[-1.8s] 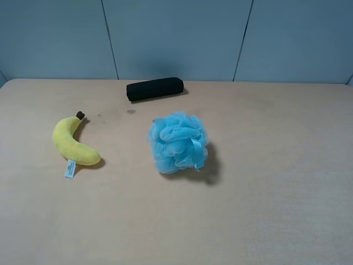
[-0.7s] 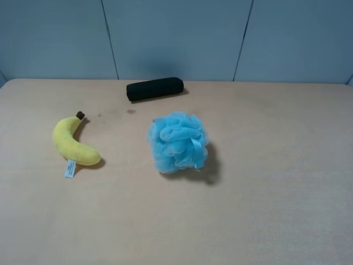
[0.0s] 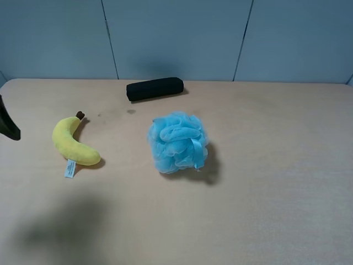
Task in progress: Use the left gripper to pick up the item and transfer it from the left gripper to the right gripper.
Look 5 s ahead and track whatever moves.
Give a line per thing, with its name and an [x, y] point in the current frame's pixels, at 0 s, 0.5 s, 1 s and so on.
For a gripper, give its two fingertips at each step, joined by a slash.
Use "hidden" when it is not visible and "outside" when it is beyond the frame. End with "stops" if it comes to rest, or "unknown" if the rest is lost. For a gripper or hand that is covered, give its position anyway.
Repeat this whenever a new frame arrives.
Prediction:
yellow plush banana: [73, 141] [73, 141] [73, 141] [75, 140] [75, 126] [68, 102] [85, 79] [132, 102] [163, 113] [170, 113] [174, 113]
left gripper: [0, 160]/[19, 139] [29, 162]/[67, 142] [56, 164]/[99, 144] [73, 160]/[91, 148] [73, 143]/[85, 136] [55, 120]/[71, 117] [60, 101]/[72, 102] [97, 120]/[104, 124] [122, 126]/[125, 135] [129, 127]/[132, 136] [136, 127]/[138, 136]
right gripper: outside outside outside outside outside outside outside outside [279, 139]/[316, 99] [253, 133]/[283, 97] [225, 127]/[247, 95]

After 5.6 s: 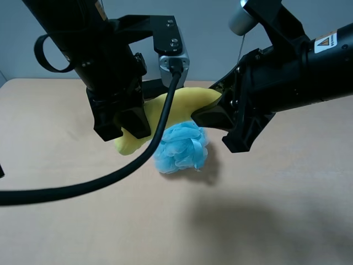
yellow plush banana: [179, 113] [183, 110] [178, 117] [178, 123] [178, 123] [178, 121] [190, 115] [223, 100] [256, 86] [270, 93] [271, 114]
left gripper: [143, 128]/[145, 136] [148, 120]/[149, 130] [179, 86]/[153, 121] [19, 69]/[57, 68] outside outside outside outside outside outside outside
right gripper: [194, 119]/[207, 92] [198, 114]/[208, 97] [197, 116]/[208, 98] [198, 119]/[208, 101] [198, 119]/[208, 101] [198, 118]/[208, 100] [209, 113]/[219, 96] [239, 100]/[247, 87] [268, 88]/[276, 78] [277, 96]/[283, 84] [272, 116]/[277, 102]

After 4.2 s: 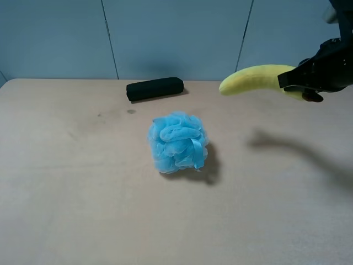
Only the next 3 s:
yellow plush banana: [270, 81] [270, 102] [271, 122] [271, 134] stops
right gripper: [280, 83]/[287, 74] [275, 104]/[281, 91] [269, 124]/[275, 109] [271, 130]/[277, 110] [277, 123]/[284, 99] outside outside

